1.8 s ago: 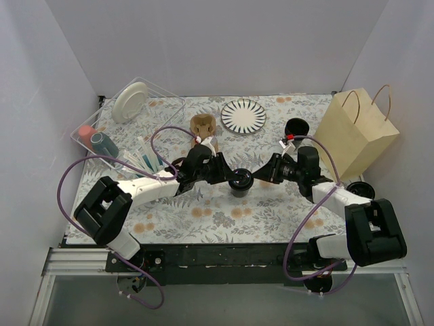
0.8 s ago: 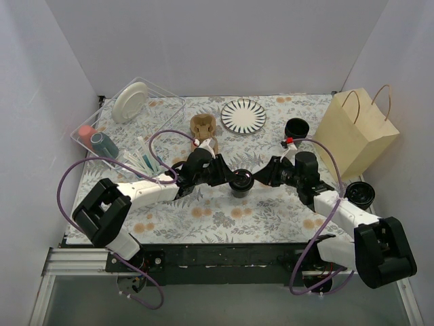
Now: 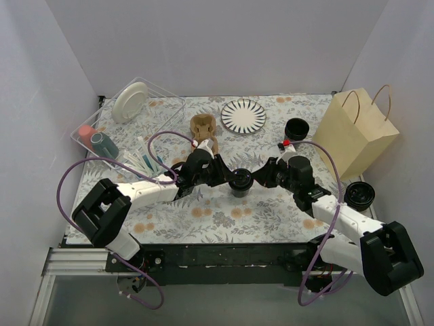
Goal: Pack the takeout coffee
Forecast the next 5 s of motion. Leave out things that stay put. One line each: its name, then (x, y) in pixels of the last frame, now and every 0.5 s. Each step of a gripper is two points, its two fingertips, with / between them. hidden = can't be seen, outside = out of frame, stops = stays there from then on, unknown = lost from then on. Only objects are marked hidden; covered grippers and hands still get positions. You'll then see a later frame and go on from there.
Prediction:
black lidded coffee cup: (241, 183) (241, 184) (241, 184) (242, 183) (243, 183) (244, 181) (245, 180) (247, 179) stops
robot's left gripper: (229, 181)/(234, 179) (229, 181)/(234, 179) (228, 181)/(233, 179) (229, 181)/(234, 179) (230, 181)/(236, 179) (232, 179)/(238, 177) (232, 178)/(238, 176) (234, 179)/(239, 177) (237, 175)/(242, 174) stops
robot's right gripper: (252, 176)/(254, 176) (251, 178)/(255, 178) (249, 182)/(254, 182) (252, 182)/(255, 182) (254, 184)/(255, 184) (256, 180)/(258, 181) (255, 179)/(257, 180) (258, 181)/(259, 182) (259, 179)/(263, 180) (261, 170)/(269, 171) (261, 170)/(266, 171)

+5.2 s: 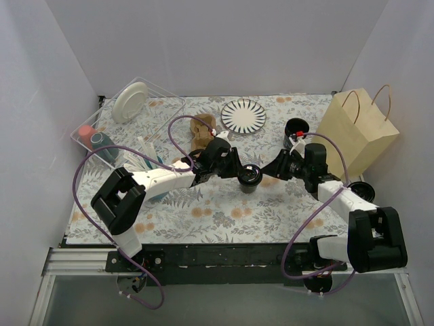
black lidded coffee cup: (250, 178) (250, 178) (250, 178) (250, 178) (250, 178) (250, 178) (248, 178) (249, 181) (247, 187) hidden hidden
robot's left gripper: (237, 174)/(243, 173) (238, 174)/(243, 174) (237, 174)/(243, 173) (229, 173)/(244, 173) (222, 166)/(245, 166) (196, 169)/(219, 170) (190, 172)/(214, 172) (188, 172)/(212, 172) (186, 173)/(210, 173) (181, 171)/(206, 171) (178, 173)/(202, 172)
robot's right gripper: (261, 170)/(264, 170) (262, 174)/(264, 174) (260, 172)/(264, 173) (260, 167)/(266, 167) (255, 167)/(270, 165) (241, 173)/(261, 166) (240, 173)/(258, 167) (243, 167)/(257, 162) (248, 170)/(258, 167) (237, 177)/(248, 173) (228, 177)/(239, 173)

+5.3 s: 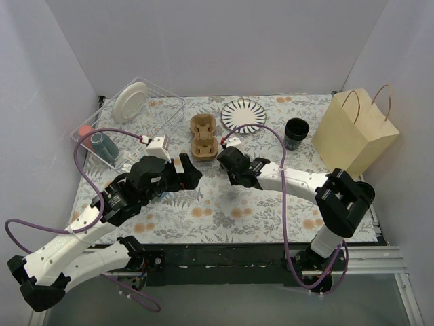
black lidded coffee cup: hidden hidden (247, 141) (246, 141) (248, 146) (255, 158) (256, 159) (250, 150) (243, 146) (242, 151) (242, 158)
robot's right gripper: (235, 176)/(240, 174) (227, 159)/(239, 153) (232, 146)/(248, 134) (230, 122)/(249, 118) (238, 135)/(252, 133) (248, 146)/(255, 145) (248, 146)/(254, 145) (244, 134)/(250, 134) (248, 130)/(251, 131) (247, 136)/(250, 137) (247, 144)/(250, 146)

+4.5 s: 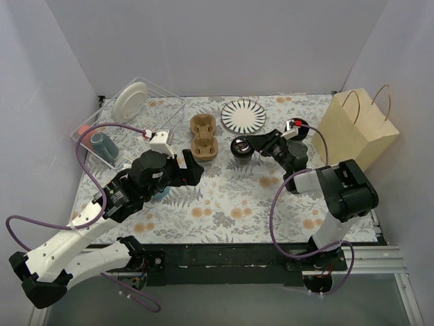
black lidded coffee cup: (242, 150) (242, 158) (242, 160) (242, 160) (242, 160) (242, 160) (242, 160) (243, 158) (251, 151) (262, 147) (265, 146)
robot's right gripper: (247, 136)/(250, 137) (247, 144)/(249, 146) (246, 133)/(253, 136) (233, 136)/(243, 133) (231, 152)/(238, 149) (232, 153)/(237, 150) (234, 153)/(237, 152) (236, 154)/(236, 154) (246, 149)/(246, 149) (259, 142)/(260, 142) (263, 119)/(276, 113)

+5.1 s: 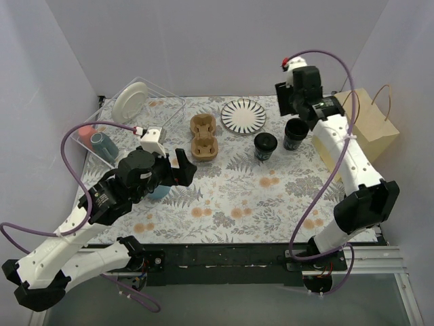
tan paper bag with handles: (354, 134) (354, 134) (354, 134) (353, 132) (304, 99) (255, 174) (245, 180) stops
robot's left gripper: (170, 163)/(196, 166) (171, 168)/(196, 171) (173, 167)/(199, 170) (174, 167)/(200, 170) (168, 158)/(194, 158) (160, 156)/(187, 153) (159, 159)/(185, 153) (166, 150)/(193, 144) (180, 125)/(203, 118) (197, 129)/(213, 125) (195, 129)/(210, 126)
robot's right gripper: (284, 107)/(300, 102) (332, 100)/(358, 99) (338, 117)/(345, 116) (351, 102)/(351, 102) (292, 98)/(292, 98) (245, 170)/(245, 170) (230, 189)/(230, 189) (228, 199)/(231, 179) (244, 170)/(258, 152) (256, 158)/(272, 149) (256, 140)/(274, 132)

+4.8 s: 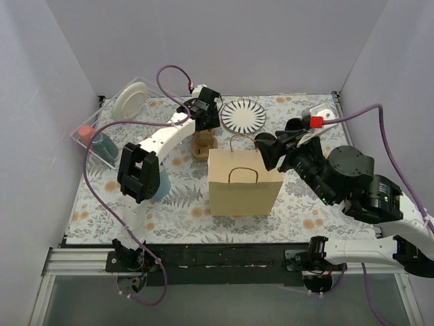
brown cardboard cup carrier: (204, 137) (204, 137) (204, 137) (205, 135) (206, 131) (207, 125) (207, 109) (207, 112) (207, 117) (213, 130) (217, 142)
robot's left gripper: (196, 127)/(211, 124) (194, 130)/(209, 128) (196, 134)/(208, 133) (200, 134)/(207, 133) (201, 129)/(208, 128) (201, 125)/(208, 124) (202, 106)/(210, 105) (202, 110)/(209, 111) (200, 113)/(207, 117) (208, 125)/(213, 130) (212, 140)/(215, 147)
robot's right gripper: (256, 140)/(274, 132) (267, 135)/(285, 129) (269, 135)/(288, 129) (270, 136)/(289, 131) (271, 137)/(288, 132) (271, 137)/(288, 132) (250, 110)/(268, 107) (254, 61)/(269, 60) (242, 93)/(251, 92) (247, 89)/(255, 88) (260, 110)/(268, 108)

